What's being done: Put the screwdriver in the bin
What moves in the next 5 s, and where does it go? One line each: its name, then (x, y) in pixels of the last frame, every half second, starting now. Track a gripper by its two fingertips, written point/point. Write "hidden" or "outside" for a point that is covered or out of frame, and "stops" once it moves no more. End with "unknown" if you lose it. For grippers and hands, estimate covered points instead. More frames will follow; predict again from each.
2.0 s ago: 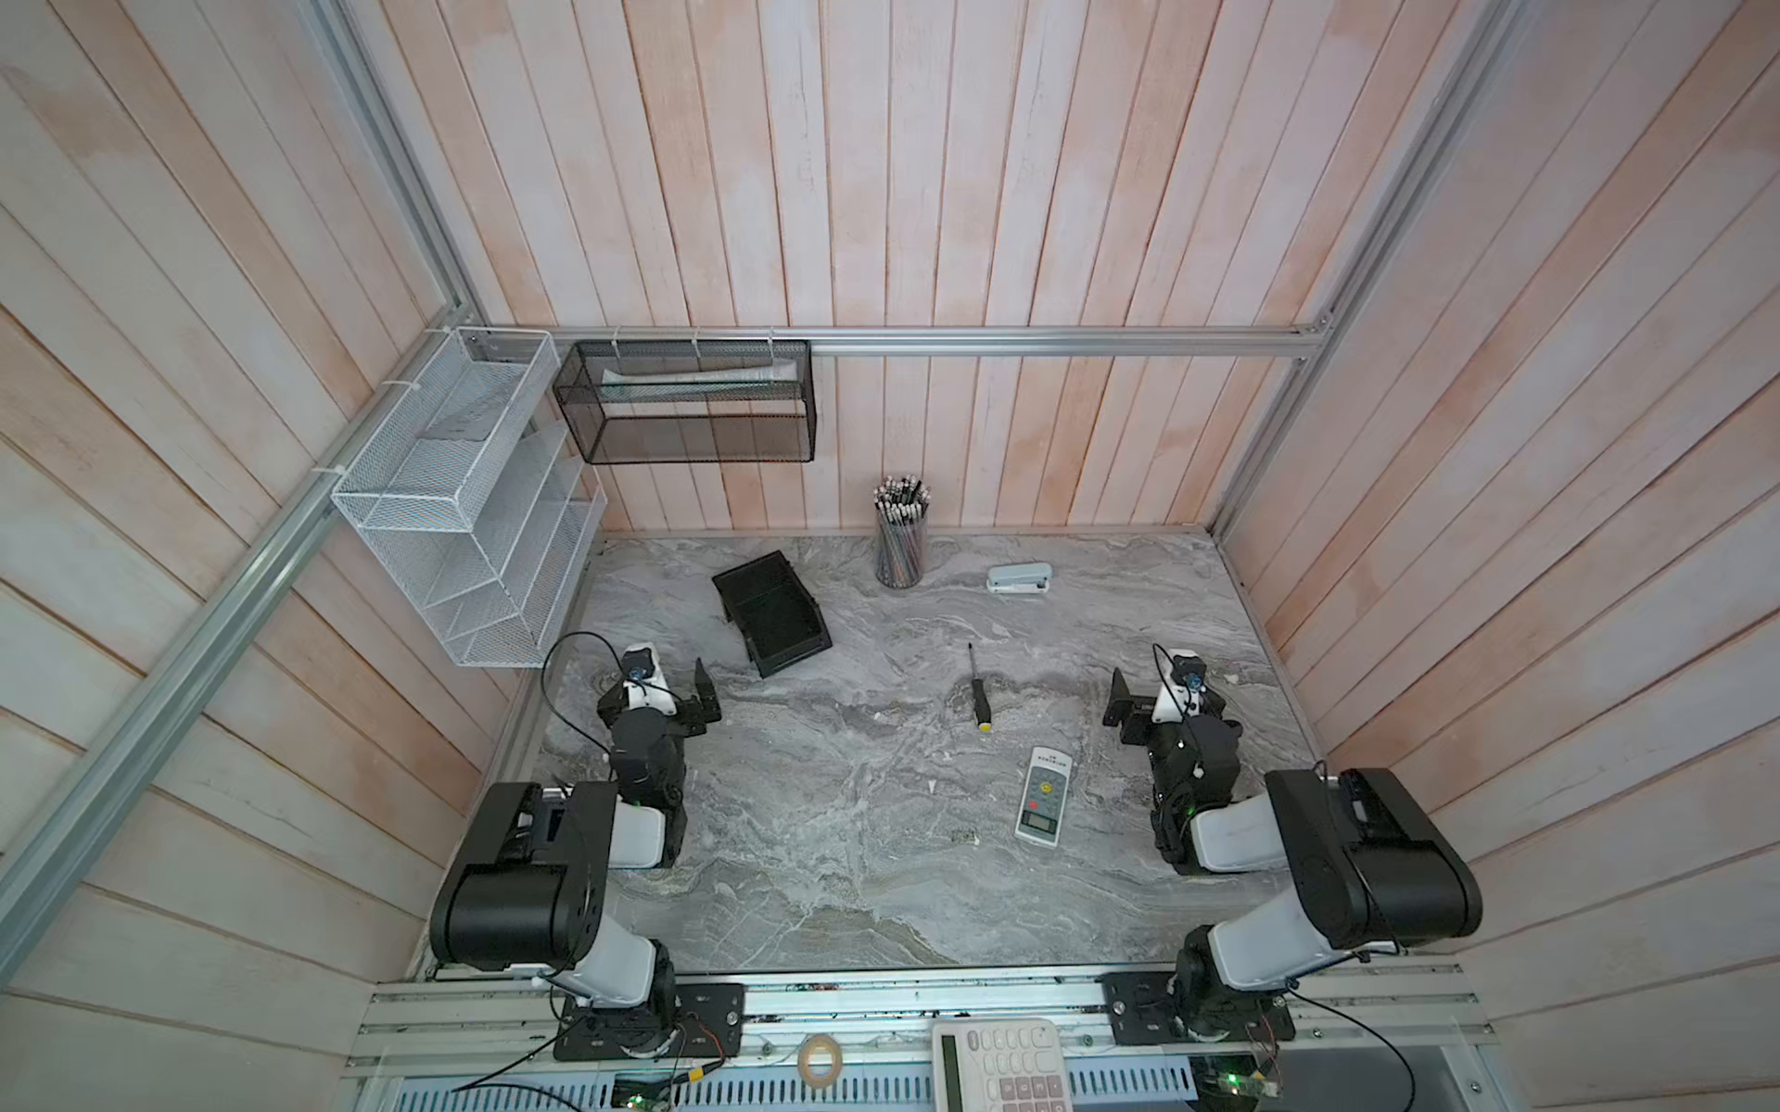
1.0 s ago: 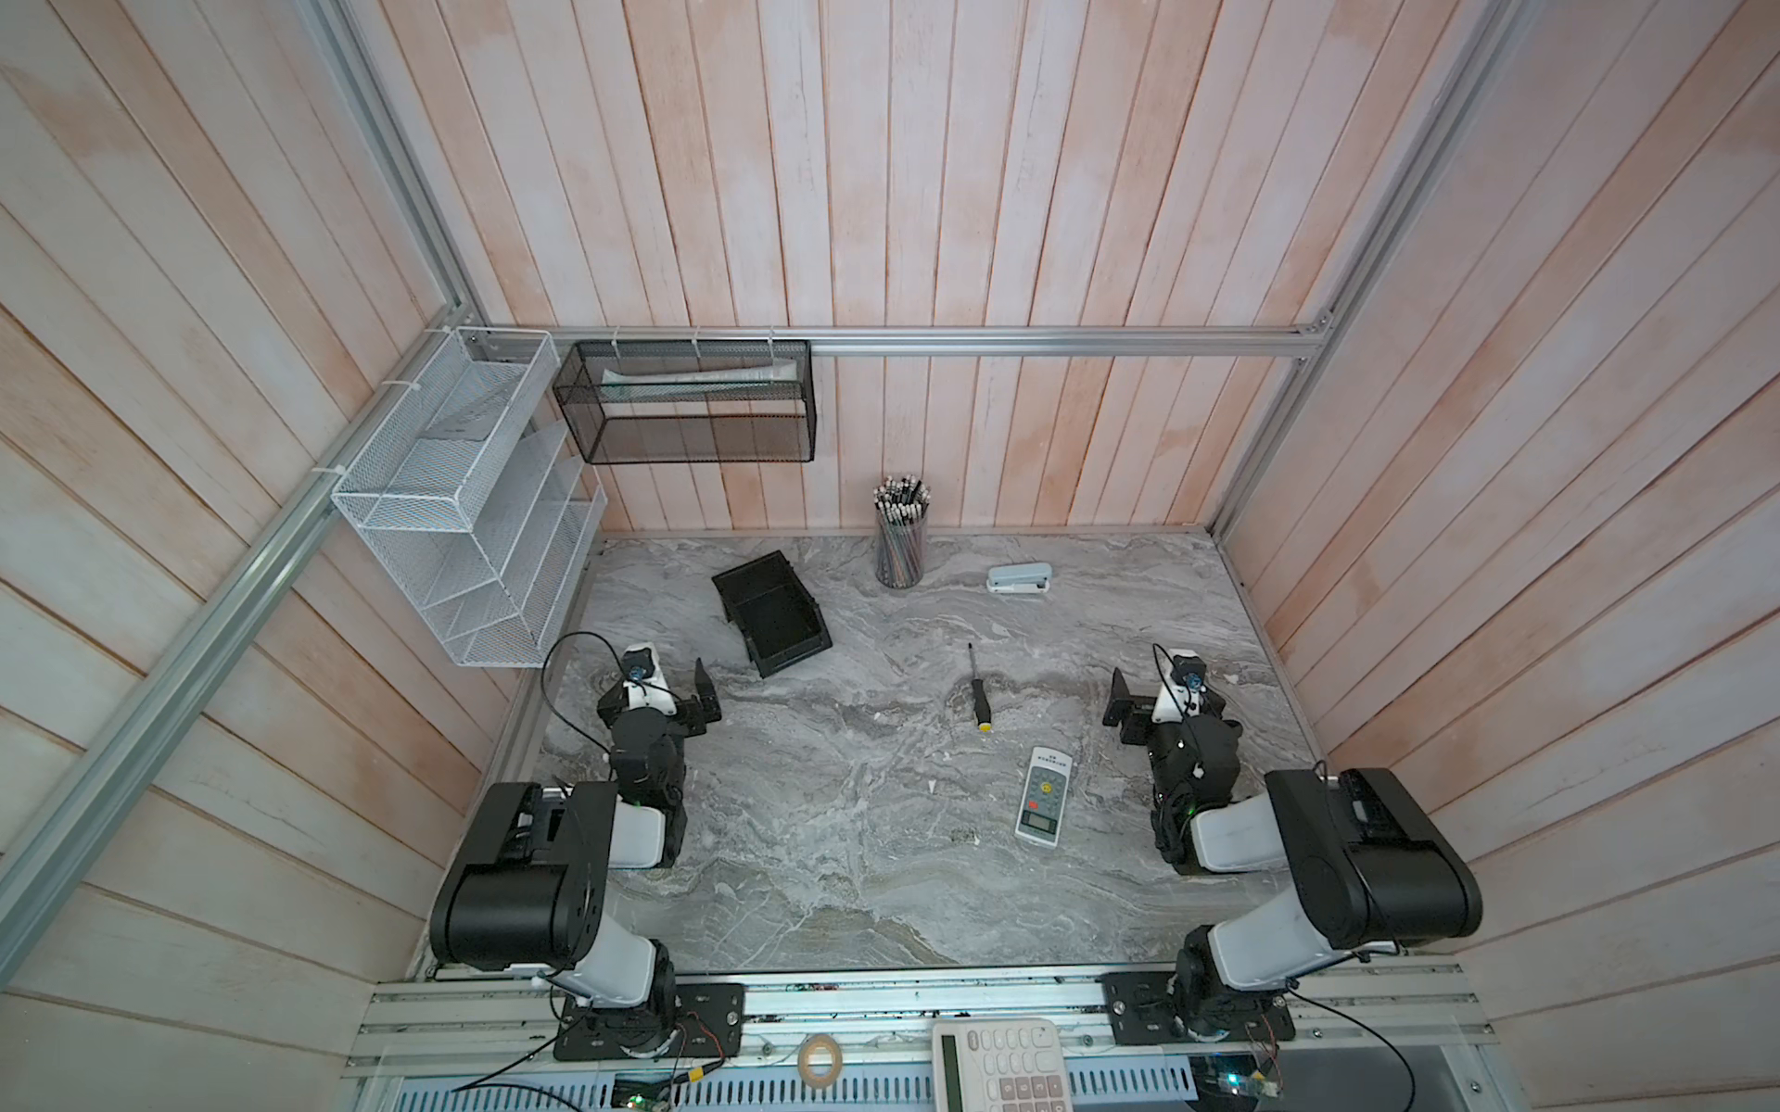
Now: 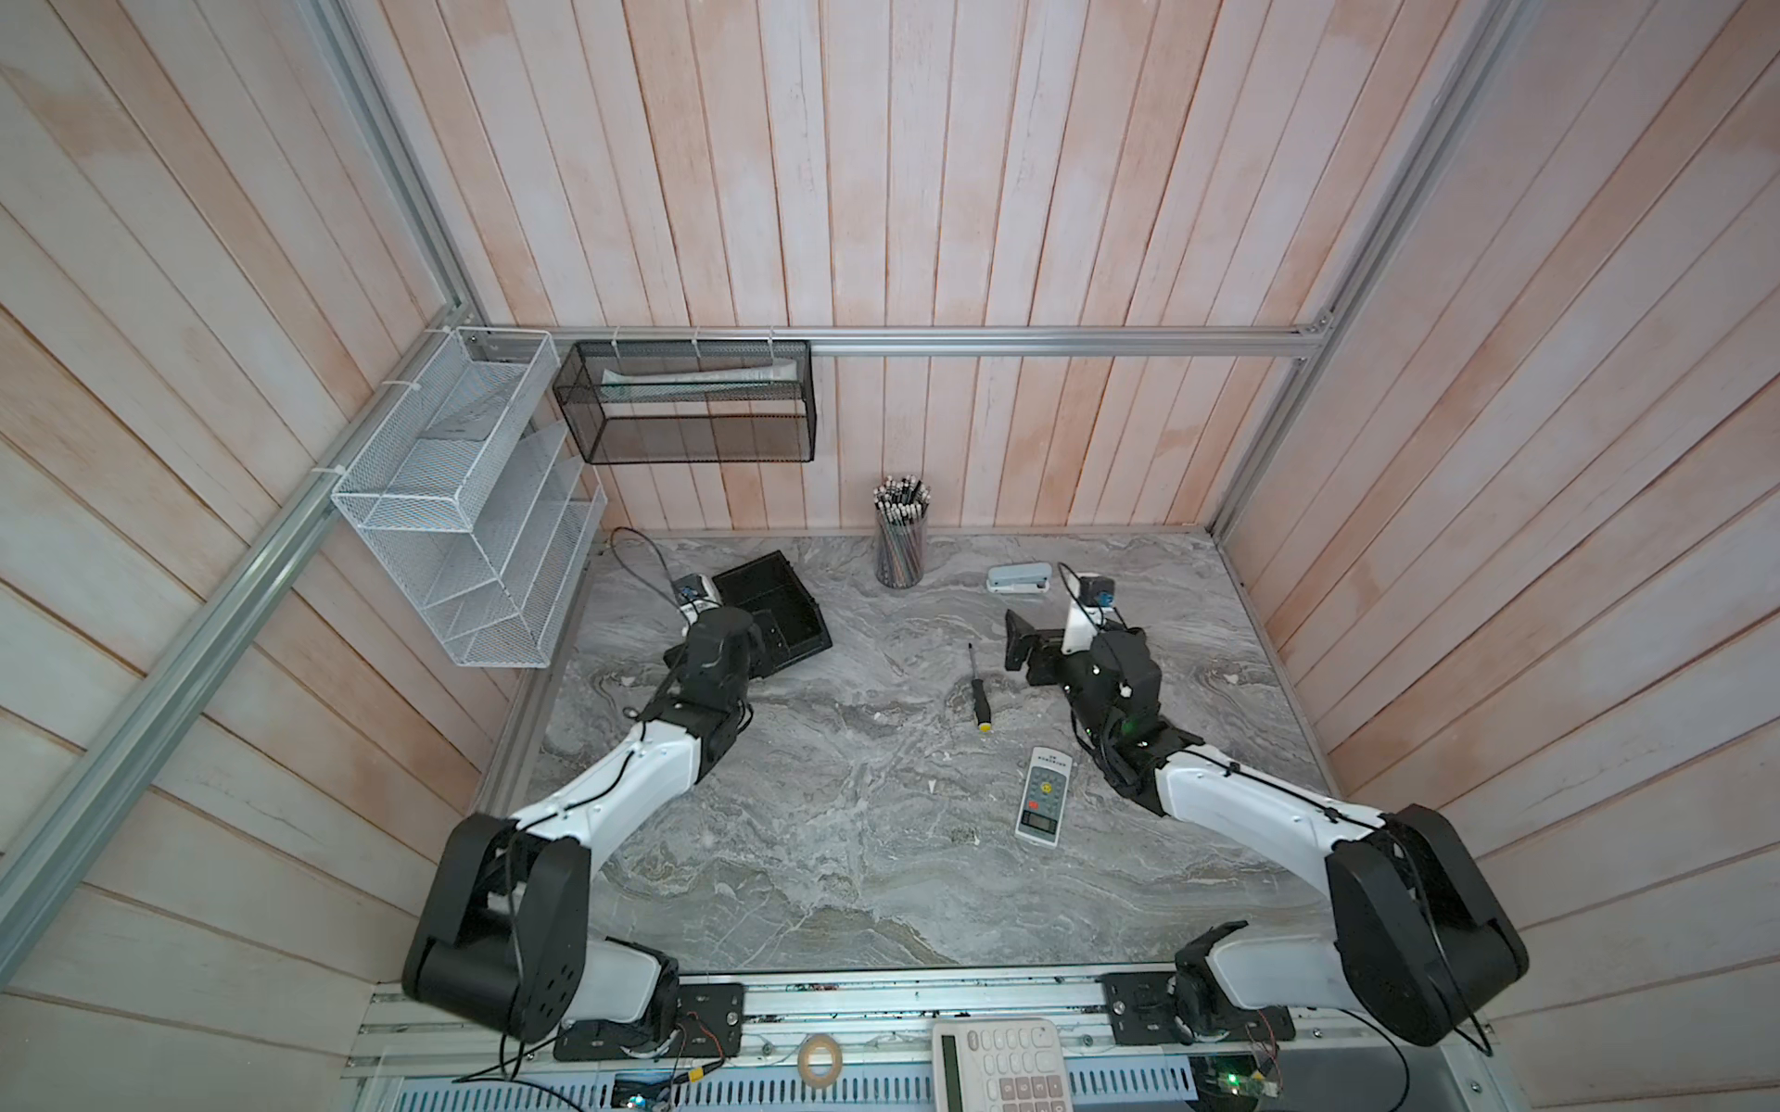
black plastic bin: (770, 612) (770, 611) (765, 604) (765, 603) (775, 615) (841, 646) (855, 655) stops
black and yellow screwdriver: (979, 689) (979, 689) (979, 689) (979, 689) (979, 689) (979, 689) (979, 689) (979, 689) (973, 689) (976, 673) (923, 628)
left gripper: (709, 606)/(773, 600) (718, 624)/(771, 621) (725, 612)/(773, 610) (729, 612)/(755, 609) (740, 633)/(759, 632) (810, 670)/(830, 668) (826, 682)/(850, 681) (833, 684)/(874, 679) (843, 714)/(884, 709) (851, 715)/(889, 712) (808, 703)/(843, 700)
right gripper: (1007, 612)/(1079, 609) (967, 654)/(1033, 651) (957, 656)/(1021, 653) (954, 659)/(1021, 656) (957, 658)/(1018, 655) (959, 669)/(1008, 666) (960, 675)/(1000, 674) (964, 689)/(994, 689) (968, 698)/(982, 698) (970, 681)/(984, 681) (917, 634)/(931, 634)

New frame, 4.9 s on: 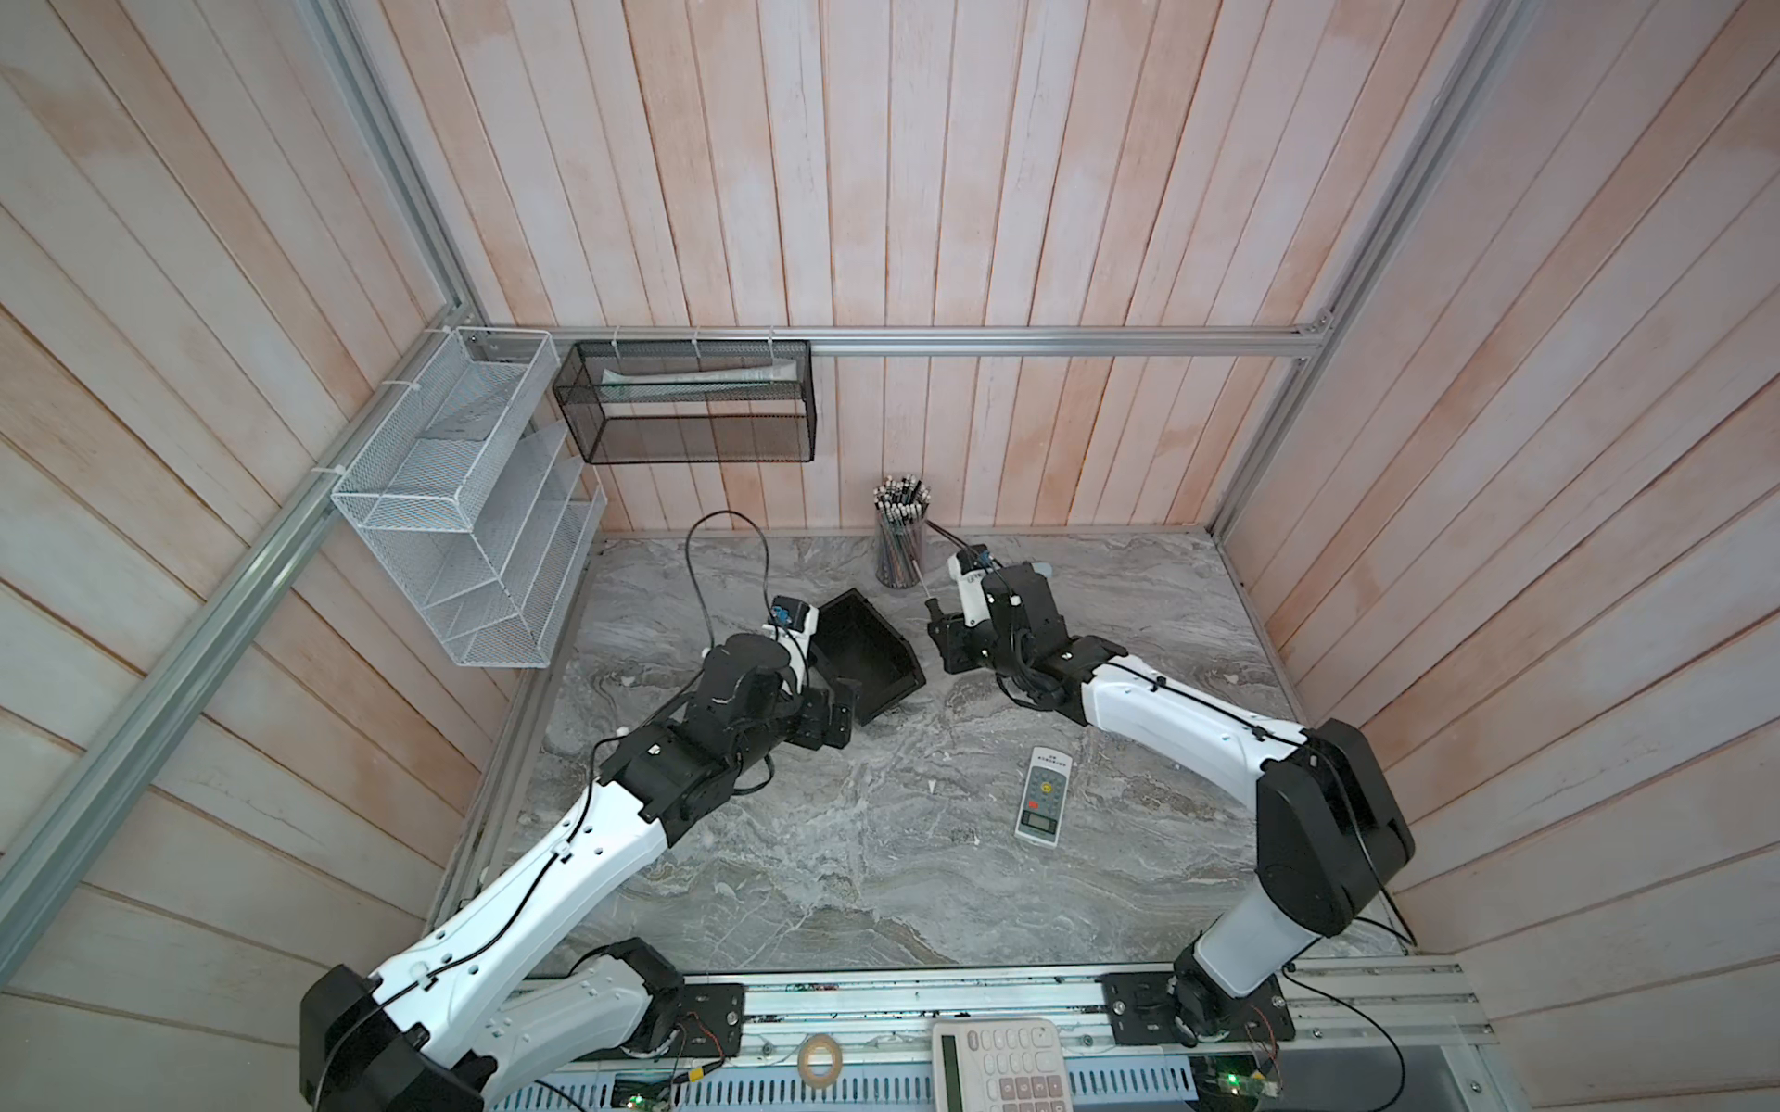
black and yellow screwdriver: (937, 623) (865, 648) (862, 656) (859, 664) stops
left gripper: (815, 701)/(848, 698) (782, 714)/(820, 709) (776, 709)/(815, 703) (779, 709)/(818, 703) (779, 709)/(818, 703) (779, 709)/(818, 703) (777, 708)/(817, 702) (770, 702)/(811, 697) (703, 677)/(766, 670) (605, 704)/(682, 671) (588, 702)/(662, 671)
right gripper: (932, 628)/(946, 628) (859, 656)/(873, 656) (857, 664)/(871, 664) (851, 673)/(865, 673) (848, 678)/(862, 678) (843, 677)/(868, 680) (859, 661)/(890, 664) (940, 600)/(984, 605) (1085, 631)/(1153, 640) (1137, 660)/(1226, 690) (1096, 693)/(1190, 698)

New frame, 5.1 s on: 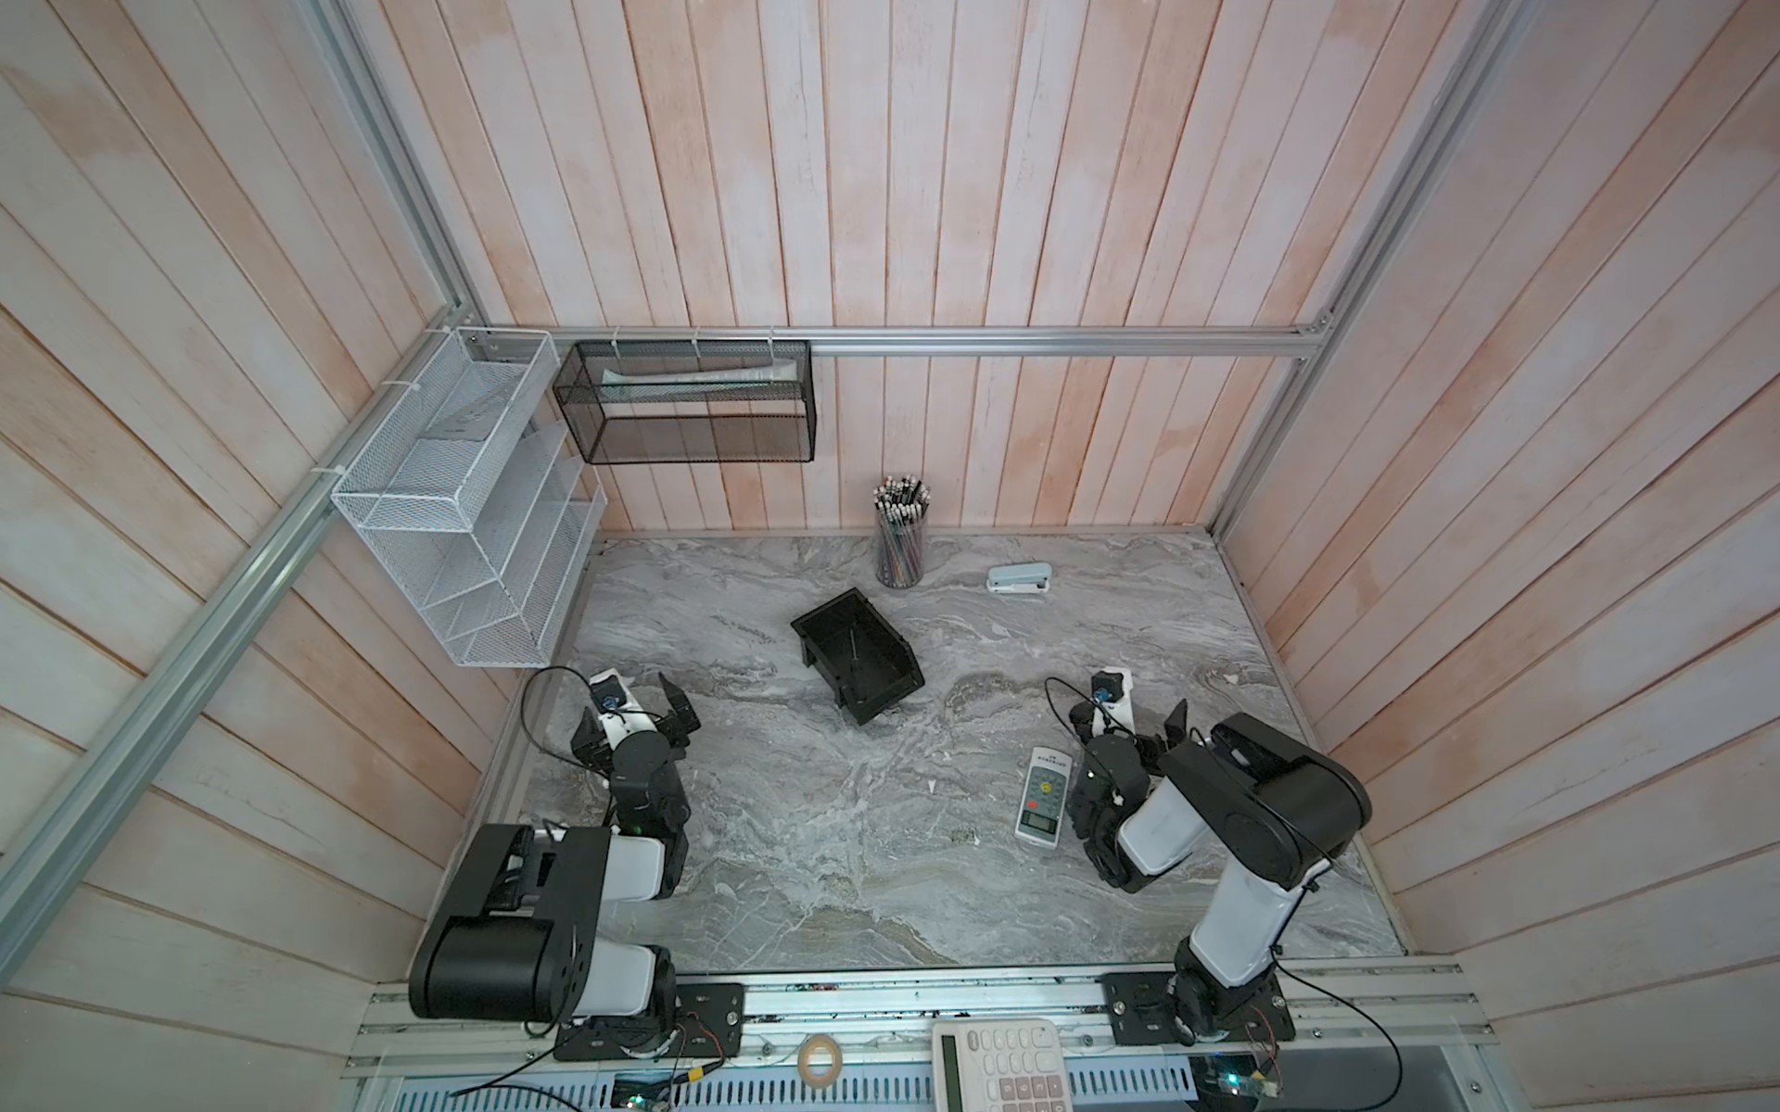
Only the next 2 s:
left gripper: (590, 698)/(662, 670) (617, 656)/(693, 648) (624, 663)/(699, 659) stops
right gripper: (1087, 701)/(1182, 698) (1174, 678)/(1257, 717) (1158, 667)/(1240, 689) (1140, 662)/(1221, 667) (1140, 662)/(1221, 667)

